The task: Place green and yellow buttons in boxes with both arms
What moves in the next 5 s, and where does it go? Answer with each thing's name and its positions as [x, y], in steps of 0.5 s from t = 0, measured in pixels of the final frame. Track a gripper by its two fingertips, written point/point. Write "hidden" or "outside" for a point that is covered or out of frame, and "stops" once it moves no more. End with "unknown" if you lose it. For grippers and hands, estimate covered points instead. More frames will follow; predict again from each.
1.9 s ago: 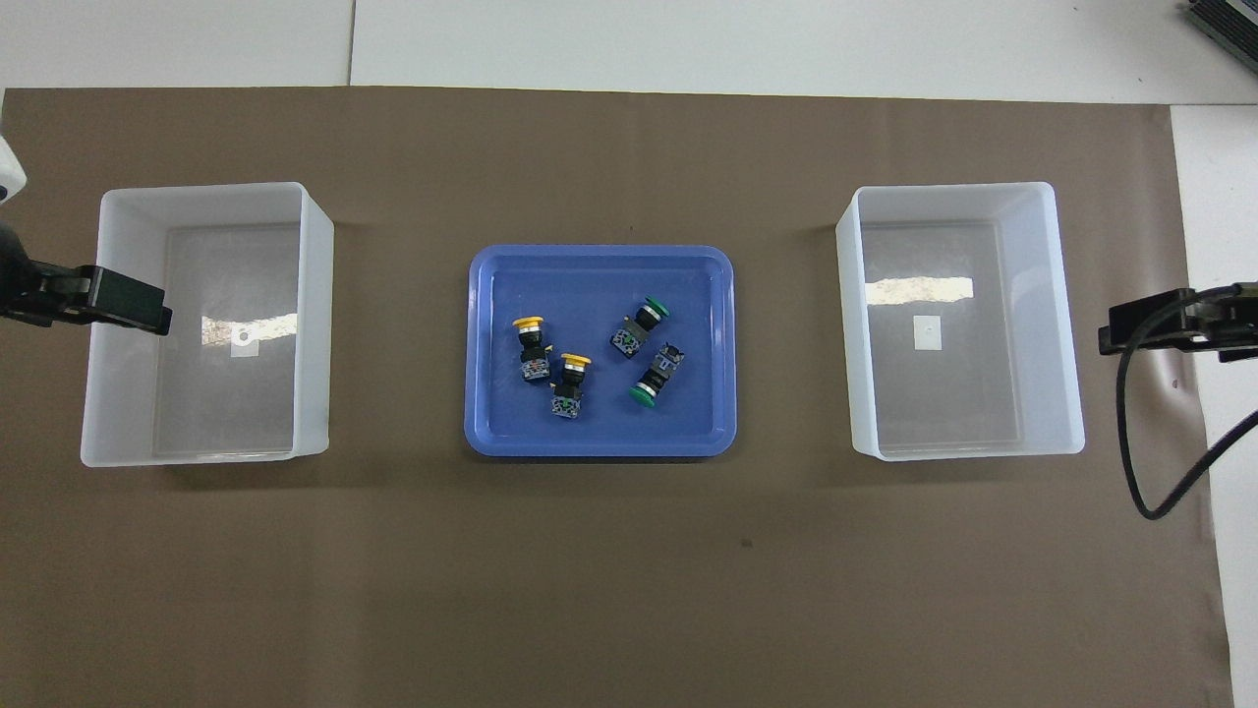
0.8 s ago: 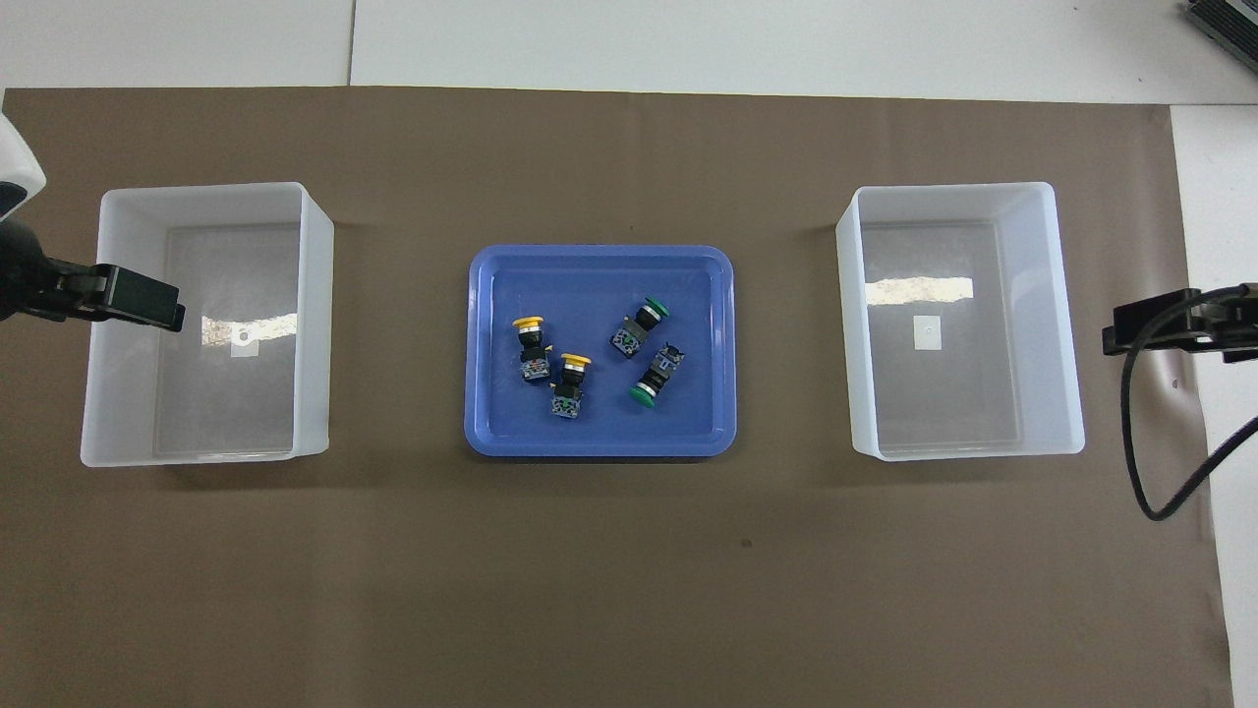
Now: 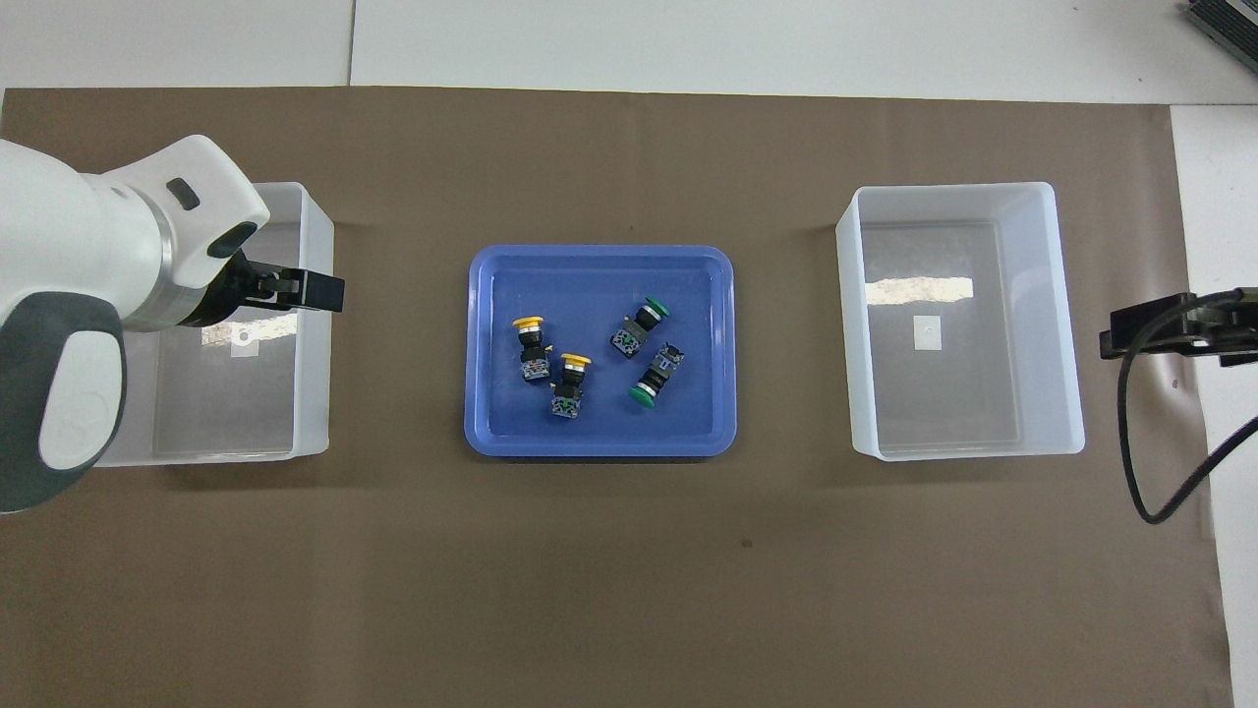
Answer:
yellow push button: [531, 348] [531, 348] [531, 348] [531, 348] [531, 348] [496, 335] [337, 278] [242, 245] [224, 249] [238, 260] [254, 260]
robot's left gripper: [337, 295]/[243, 287] [458, 291]/[377, 290] [511, 304]/[437, 305] [553, 331]/[488, 333] [549, 351]/[516, 352] [524, 329]/[494, 332] [349, 261]/[314, 267] [241, 244]/[205, 249] [217, 254]/[182, 257] [255, 263]/[224, 265] [277, 259]/[234, 260]
robot's right gripper: [1223, 351]/[1111, 345] [1223, 352]/[1111, 345] [1222, 352]/[1111, 345] [1223, 352]/[1111, 346] [1222, 353]/[1111, 346] [1216, 352]/[1105, 346] [1029, 334]/[930, 322] [805, 333]/[727, 308] [727, 344]/[657, 316] [693, 365]/[628, 341] [686, 391]/[634, 375]

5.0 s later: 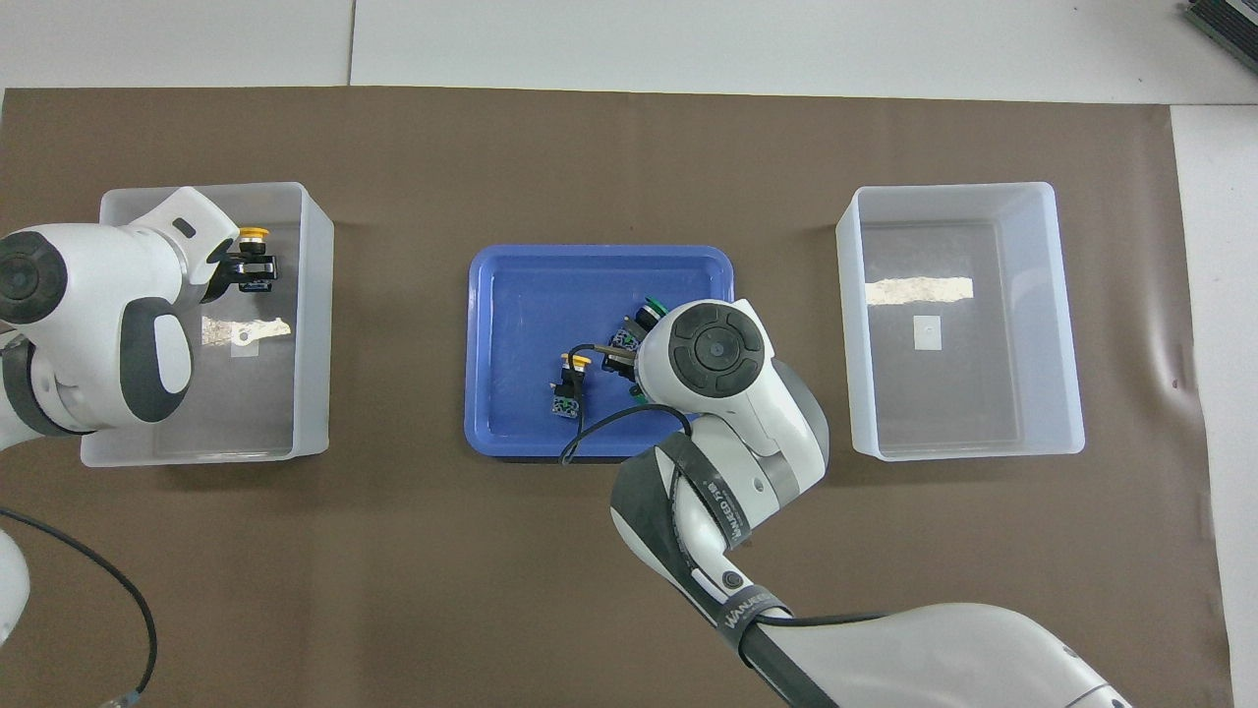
yellow push button: [568, 385] [568, 385] [568, 385] [568, 385] [568, 385] [568, 385] [568, 385] hidden hidden [249, 252] [190, 257]
green push button: [657, 374] [657, 374] hidden [698, 358] [889, 295] [937, 285] [952, 286] [948, 295] [949, 299] hidden [949, 299]
robot's left gripper: [277, 259]/[234, 260] [270, 241]/[197, 242] [267, 255]/[186, 251] [356, 257]/[275, 254] [480, 300]/[403, 294] [561, 358]/[490, 348] [604, 396]/[539, 386] [584, 386]/[554, 382] [442, 303]/[408, 303] [253, 261]/[218, 263] [211, 278]/[178, 280]
robot's right gripper: [686, 391]/[634, 374] [684, 392]/[639, 378] [674, 385]/[646, 379] [703, 369]/[679, 363] [899, 303]/[871, 300] [987, 293]/[962, 294] [964, 293]/[935, 295] [987, 276]/[918, 283] [938, 274]/[864, 261] [773, 305]/[705, 271] [665, 356]/[602, 324]

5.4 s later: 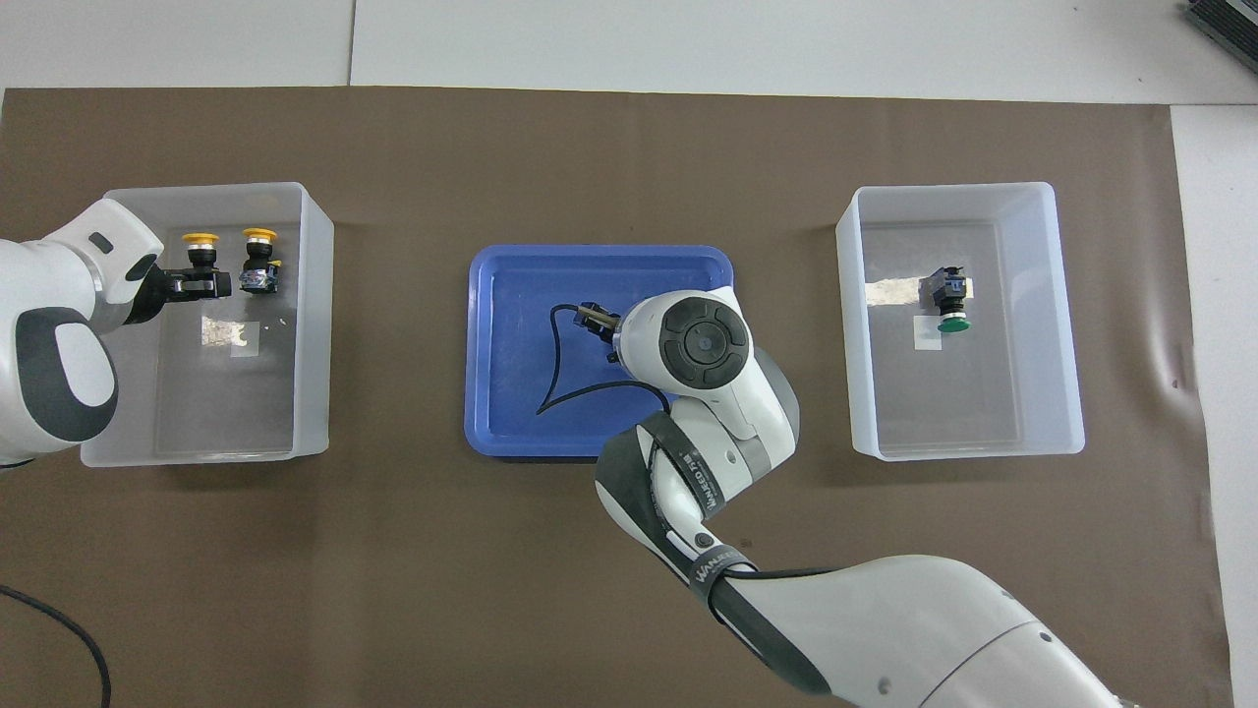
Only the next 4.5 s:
green push button: [639, 326] [639, 326] hidden [922, 287] [919, 318] [916, 354] stops
robot's left gripper: [223, 280]/[192, 281] [233, 263]/[192, 263] [237, 259]/[166, 259] [236, 277]/[159, 270] [249, 316]/[158, 306] [186, 284]/[80, 271] [175, 279]/[68, 268] [170, 284]/[62, 273] [169, 289]/[61, 278] [170, 323]/[63, 313]
robot's right gripper: [657, 354]/[598, 324] [645, 343]/[616, 329] [745, 301]/[712, 292] [921, 291]/[885, 294] [950, 345]/[918, 355] [952, 352]/[901, 367] [986, 312]/[909, 319] [1084, 303]/[990, 299] [1196, 310]/[1085, 300] outside/[1190, 331]

